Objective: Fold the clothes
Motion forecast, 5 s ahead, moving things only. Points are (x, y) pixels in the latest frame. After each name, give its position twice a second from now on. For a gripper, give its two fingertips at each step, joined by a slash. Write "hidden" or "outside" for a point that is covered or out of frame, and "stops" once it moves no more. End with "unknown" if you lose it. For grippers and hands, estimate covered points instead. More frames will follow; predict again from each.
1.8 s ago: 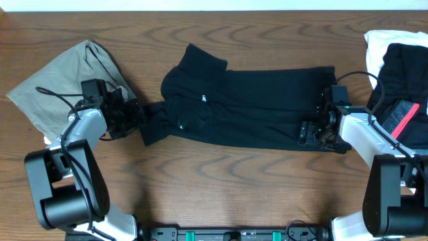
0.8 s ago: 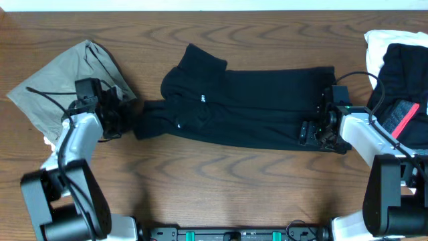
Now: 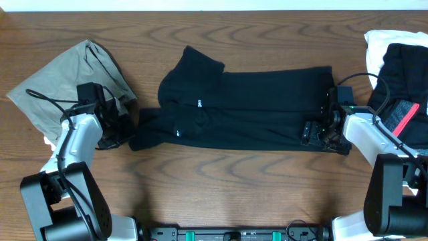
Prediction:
black t-shirt: (239, 108) (237, 108) (223, 114) (223, 114) (223, 114) (222, 115) (220, 115) (220, 115) (220, 114) (220, 114) (225, 116)
robot's left gripper: (128, 137)/(129, 136) (123, 130)/(123, 129) (115, 120)/(117, 120) (116, 123)/(117, 122) (116, 123)/(118, 123) (116, 124)/(118, 123) (116, 124)/(118, 123) (117, 125)/(119, 125) (117, 126)/(120, 125) stops
robot's right gripper: (307, 141)/(333, 148) (308, 142)/(333, 149) (319, 117)/(347, 125) (313, 127)/(340, 134) (292, 128)/(311, 131) (291, 124)/(309, 127) (301, 120)/(301, 120) (306, 110)/(306, 110) (308, 112)/(319, 115) (306, 119)/(319, 121) (308, 133)/(324, 136)

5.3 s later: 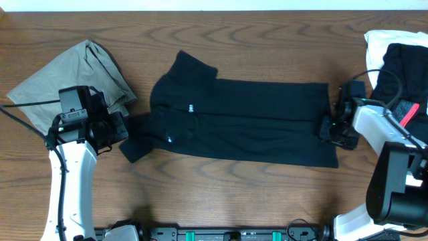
black t-shirt: (232, 118) (239, 119) (239, 119) (239, 119) (239, 119) (239, 119) (239, 119) (244, 120) (247, 122) (247, 125) (245, 127)
robot's left gripper: (118, 128)/(122, 127) (131, 150)/(140, 144) (138, 165)/(148, 156) (139, 164)/(148, 155) (134, 159)/(142, 151) (135, 143)/(136, 143) (131, 131)/(132, 130) (158, 127)/(159, 127) (163, 146)/(164, 146) (161, 153)/(162, 153) (132, 107)/(154, 100)
robot's right gripper: (323, 139)/(340, 144) (329, 138)/(347, 145) (329, 138)/(347, 145) (329, 138)/(348, 145) (329, 138)/(349, 146) (329, 138)/(349, 146) (329, 138)/(349, 146) (334, 138)/(354, 148) (337, 139)/(357, 149) (340, 139)/(360, 149) (349, 118)/(372, 130)

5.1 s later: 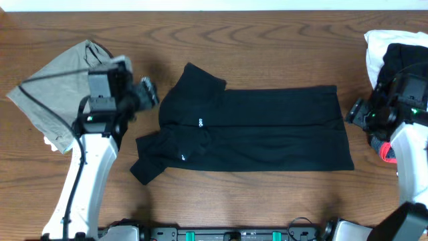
black t-shirt: (244, 127) (244, 127) (244, 127) (244, 128) (244, 128) (244, 129) (244, 130) (245, 133) (245, 142) (245, 145) (244, 146)
robot's left gripper: (133, 89)/(156, 83) (160, 90)/(179, 87) (172, 93)/(177, 92) (174, 95)/(175, 95) (174, 91)/(175, 91) (175, 92)/(175, 92) (175, 92)/(175, 92) (170, 97)/(170, 97) (166, 120)/(167, 120) (158, 130)/(158, 130) (155, 143)/(156, 143)
robot's right gripper: (350, 112)/(373, 125) (344, 117)/(367, 129) (344, 117)/(367, 129) (347, 108)/(367, 118) (330, 85)/(353, 92) (322, 84)/(341, 90) (330, 90)/(330, 90) (356, 89)/(356, 89) (351, 125)/(351, 125) (359, 136)/(359, 137) (360, 140)/(362, 141)

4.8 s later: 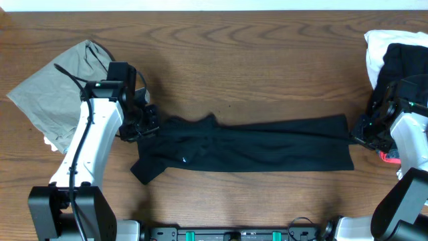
robot's left gripper: (155, 133)/(156, 133) (156, 155)/(157, 154) (155, 153)/(158, 152) (152, 130)/(167, 125) (160, 127)/(174, 122) (172, 127)/(179, 125) (173, 124)/(178, 122) (172, 119)/(179, 117) (177, 119)/(178, 118) (174, 126)/(175, 126) (166, 145)/(168, 145)
robot's right gripper: (360, 140)/(361, 141) (359, 140)/(362, 142) (344, 133)/(348, 135) (328, 140)/(333, 143) stops

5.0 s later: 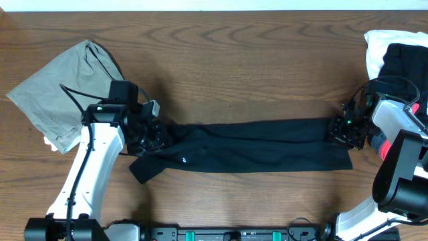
robot's left gripper: (166, 145)/(168, 145) (155, 155)/(157, 155) (162, 142)/(164, 142) (191, 138)/(192, 138) (191, 151)/(199, 149) (189, 134)/(203, 134) (191, 133)/(205, 133) (205, 134)/(206, 134) (228, 124)/(228, 125) (217, 139)/(230, 145) (218, 139)/(227, 143)

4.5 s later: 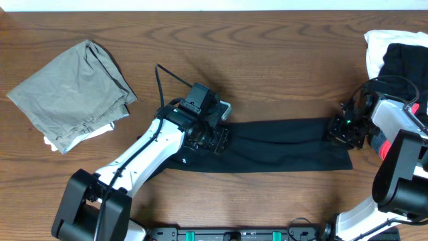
robot's left gripper: (217, 139)/(230, 145) (218, 139)/(227, 143) (190, 122)/(200, 123) (178, 132)/(188, 131) (178, 147)/(187, 146) stops
robot's right gripper: (325, 139)/(333, 143) (325, 139)/(333, 143) (325, 138)/(332, 141) (281, 101)/(288, 100) (223, 132)/(227, 127) (209, 144)/(213, 140) (212, 148)/(218, 144) (211, 155)/(216, 154) (233, 147)/(238, 149) (288, 127)/(295, 129) (334, 134)/(353, 142)

